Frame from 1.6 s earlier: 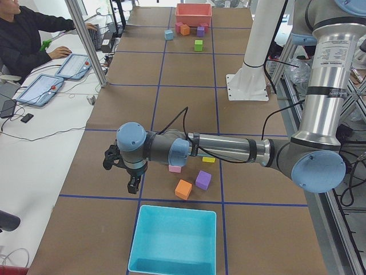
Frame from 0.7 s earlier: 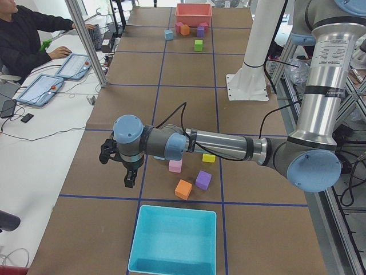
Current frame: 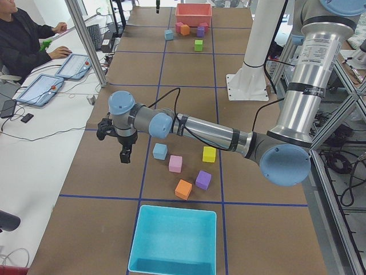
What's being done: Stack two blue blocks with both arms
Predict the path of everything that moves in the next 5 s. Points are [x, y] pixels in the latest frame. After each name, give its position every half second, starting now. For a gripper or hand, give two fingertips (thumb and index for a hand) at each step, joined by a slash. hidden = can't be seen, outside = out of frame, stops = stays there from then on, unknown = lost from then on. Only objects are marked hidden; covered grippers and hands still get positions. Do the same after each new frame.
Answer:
hand on the left: [65, 49]/[71, 53] [54, 48]/[59, 51] [45, 47]/[50, 50] [53, 47]/[58, 50] [59, 47]/[66, 51] [62, 48]/[69, 52] stops
robot's left gripper: [129, 157]/[134, 141] [137, 147]/[143, 133] [144, 148]/[149, 134] [151, 148]/[155, 135] [151, 150]/[156, 137] [151, 151]/[155, 137] [151, 151]/[155, 138] [151, 152]/[155, 139] [151, 153]/[155, 140] [154, 156]/[158, 143] [158, 157]/[162, 145]
robot's right gripper: [157, 17]/[157, 13] [162, 33]/[161, 28] [166, 32]/[162, 27] [167, 32]/[164, 26] [167, 36]/[163, 30] [169, 37]/[165, 31] [169, 37]/[166, 32] [169, 38]/[167, 35] [166, 39]/[164, 36] [166, 41]/[165, 37] [168, 46]/[167, 43]

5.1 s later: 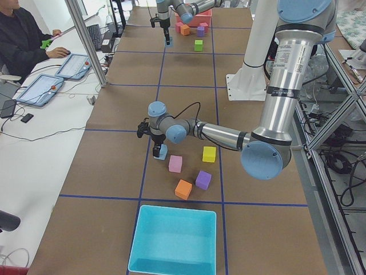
light blue block: [160, 151] [159, 135] [158, 118] [159, 104] [161, 94] [165, 90] [168, 86] [171, 82] [174, 78] [175, 75] [177, 76]
light blue block: [169, 42] [172, 51] [175, 60] [178, 71] [179, 82] stops
robot's left gripper: [159, 157]/[162, 146] [159, 152]/[162, 144] [158, 126]/[160, 118] [159, 105]/[160, 98] [161, 100]/[162, 93] [163, 99]/[163, 92] [168, 93]/[168, 86] [174, 84]/[173, 78] [175, 80]/[174, 75] [177, 80]/[177, 75] [178, 81]/[178, 76]
robot's right gripper: [168, 47]/[168, 44] [170, 52]/[169, 49] [174, 63]/[174, 59] [177, 76]/[177, 72] [178, 85]/[178, 81] [177, 86]/[178, 81] [167, 63]/[167, 57] [161, 34]/[160, 30] [160, 20]/[158, 15] [159, 15]/[157, 10] [159, 15]/[157, 11]

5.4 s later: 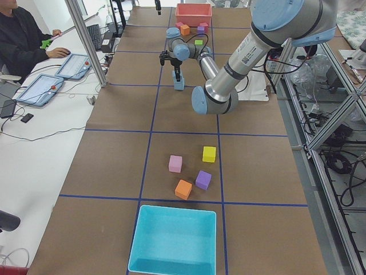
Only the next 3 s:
robot's left gripper: [178, 81]/[178, 76] [176, 80]/[176, 72] [151, 82]/[153, 72] [132, 111]/[138, 98] [124, 141]/[132, 126] [126, 165]/[134, 148] [126, 189]/[134, 170]

